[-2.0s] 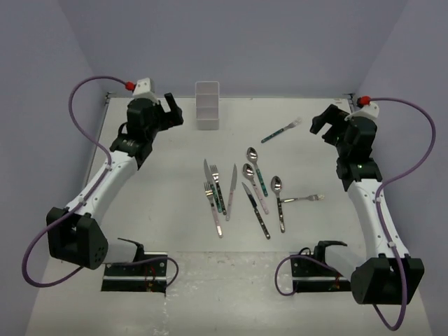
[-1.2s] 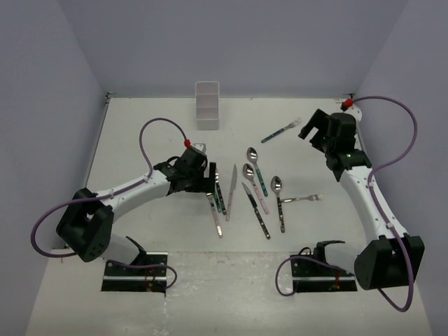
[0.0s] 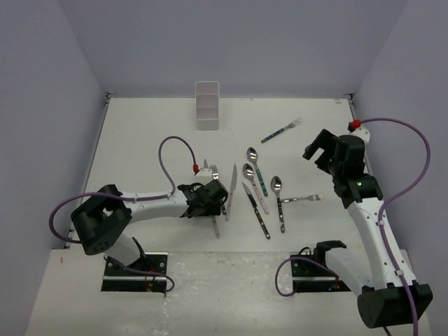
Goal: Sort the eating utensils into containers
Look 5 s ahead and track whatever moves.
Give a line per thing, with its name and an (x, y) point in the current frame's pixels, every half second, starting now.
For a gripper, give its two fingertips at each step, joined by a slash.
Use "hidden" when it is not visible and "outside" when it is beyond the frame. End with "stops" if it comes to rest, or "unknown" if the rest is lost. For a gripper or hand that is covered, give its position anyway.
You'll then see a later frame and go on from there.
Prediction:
pink-handled fork: (212, 209) (207, 209) (202, 154) (198, 78) (207, 63) (208, 69) (206, 78) stops
robot's left gripper: (196, 208)/(214, 208) (206, 205)/(206, 205) (201, 146)/(201, 146) (199, 72)/(199, 72) (209, 63)/(209, 63) (209, 68)/(209, 68) (196, 82)/(215, 90) (197, 95)/(221, 99) (206, 163)/(227, 166) (213, 179)/(234, 183) (219, 184)/(235, 188)
robot's right gripper: (307, 148)/(330, 160) (306, 149)/(328, 161) (293, 148)/(314, 155) (289, 133)/(311, 137) (288, 127)/(310, 131) (287, 128)/(309, 132) (288, 128)/(310, 132) (292, 131)/(315, 138) (291, 133)/(313, 140) (290, 136)/(312, 143) (290, 139)/(311, 146)

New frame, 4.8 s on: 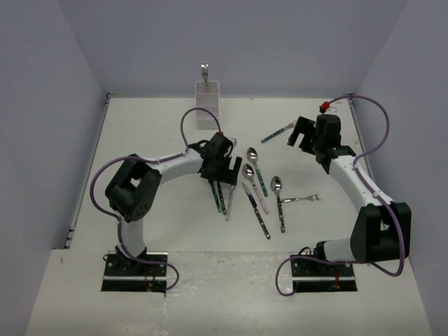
dark-handled fork: (218, 188) (218, 188) (218, 188) (214, 131) (211, 80) (210, 61) (206, 77) (202, 88) stops
green-handled knife: (212, 186) (212, 186) (210, 186) (207, 186) (204, 186) (204, 186) (204, 186) (204, 186) (204, 186) (203, 185) (206, 171)
robot's left gripper: (216, 180)/(236, 185) (216, 186)/(230, 189) (217, 187)/(221, 187) (218, 175)/(219, 175) (208, 68)/(210, 68) (211, 63)/(213, 64) (204, 79)/(217, 85) (206, 71)/(228, 83) (193, 161)/(213, 170) (195, 186)/(205, 191) (201, 185)/(201, 185)
robot's right gripper: (290, 138)/(312, 145) (290, 139)/(311, 146) (289, 139)/(311, 147) (290, 139)/(312, 146) (290, 135)/(312, 141) (292, 126)/(315, 131) (294, 121)/(318, 126) (295, 126)/(319, 131) (292, 130)/(315, 136) (303, 129)/(326, 139) (306, 131)/(328, 142)

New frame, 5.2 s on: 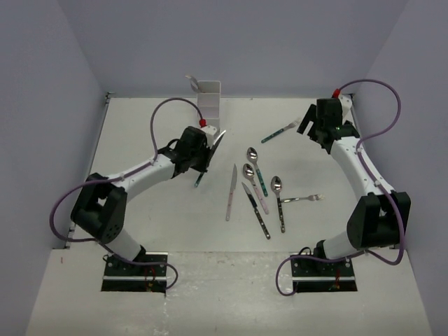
green-handled knife: (210, 158) (197, 75) (203, 67) (206, 75) (204, 89) (200, 92) stops
pink-handled knife: (232, 192) (232, 192) (232, 192) (232, 192) (232, 192) (232, 192) (232, 192) (232, 192) (225, 189) (217, 112) (209, 81)
robot's left gripper: (207, 164)/(207, 164) (202, 70)/(202, 70) (205, 72)/(205, 72) (208, 79)/(208, 79) (203, 92)/(208, 92) (200, 86)/(225, 86) (217, 135)/(238, 145) (217, 187)/(234, 198) (223, 190)/(223, 190) (217, 118)/(217, 118) (215, 81)/(215, 81)
robot's right gripper: (305, 129)/(328, 140) (305, 123)/(328, 134) (304, 123)/(327, 133) (306, 118)/(328, 128) (305, 119)/(327, 128) (304, 119)/(326, 129) (305, 127)/(327, 137) (304, 129)/(326, 141) (304, 131)/(326, 143) (304, 129)/(325, 140) (304, 129)/(327, 139)

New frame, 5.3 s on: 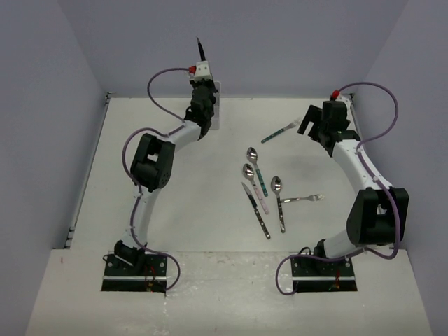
pink-handled knife: (206, 67) (204, 90) (196, 94) (196, 100) stops
green-handled fork: (282, 130) (282, 130) (282, 130) (282, 130) (282, 130) (281, 128) (271, 114) (225, 89) (206, 69) (209, 66) (207, 74)
robot's left gripper: (206, 73)/(206, 73) (202, 93)/(205, 93) (190, 83)/(213, 81) (180, 107)/(204, 105) (161, 113)/(185, 107) (147, 116)/(170, 106) (130, 118)/(151, 103) (129, 121)/(151, 107) (124, 119)/(146, 105) stops
robot's right gripper: (303, 128)/(326, 138) (302, 123)/(325, 131) (304, 122)/(326, 131) (282, 109)/(302, 120) (272, 124)/(288, 137) (277, 129)/(280, 132) (276, 125)/(276, 126) (203, 88)/(203, 88) (204, 70)/(204, 70) (208, 65)/(209, 64) (208, 78)/(210, 76)

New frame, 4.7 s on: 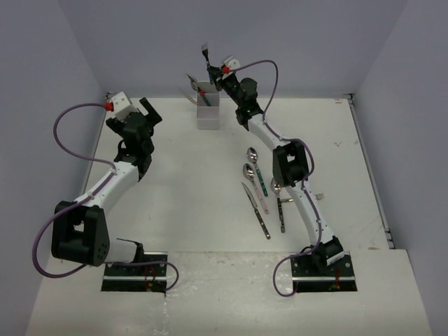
green-handled fork: (209, 66) (206, 77) (203, 85) stops
robot's left gripper: (126, 120)/(148, 107) (125, 120)/(147, 107) (124, 116)/(147, 103) (137, 112)/(160, 103) (149, 107)/(172, 101) (150, 107)/(173, 102) (148, 102)/(172, 97) (134, 82)/(160, 78) (131, 81)/(157, 77) (139, 68)/(166, 66) (145, 66)/(171, 66)
robot's right gripper: (208, 69)/(208, 69) (208, 85)/(212, 82) (202, 83)/(220, 69) (252, 76)/(277, 78) (290, 188)/(309, 203) (295, 191)/(303, 200) (296, 197)/(302, 206) (292, 202)/(292, 203) (291, 204)/(292, 208) (279, 200)/(283, 207) (285, 208)/(288, 217)

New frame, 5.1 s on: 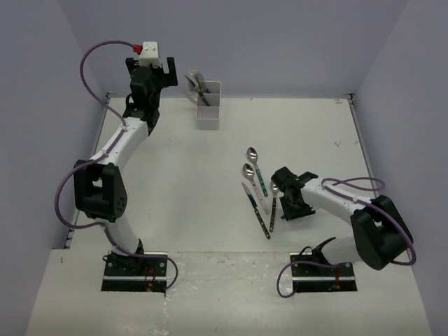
all-silver fork: hidden (304, 198) (293, 129) (231, 67) (211, 72) (211, 74) (205, 81) (203, 84) stops
robot's left gripper: (145, 66)/(171, 66) (146, 67)/(172, 67) (144, 74)/(170, 73) (134, 80)/(161, 75) (131, 81)/(157, 77) (132, 86)/(158, 82) (129, 88)/(155, 84) (129, 89)/(155, 85) (132, 87)/(159, 83) (142, 93)/(167, 90) (143, 94)/(168, 92)
robot's right gripper: (286, 209)/(288, 217) (289, 212)/(289, 213) (294, 142)/(295, 142) (228, 66)/(228, 66) (212, 83)/(212, 82) (210, 80)/(210, 80) (207, 83)/(213, 77) (205, 91)/(219, 76) (239, 70)/(263, 62) (261, 174)/(284, 180) (264, 196)/(279, 203)

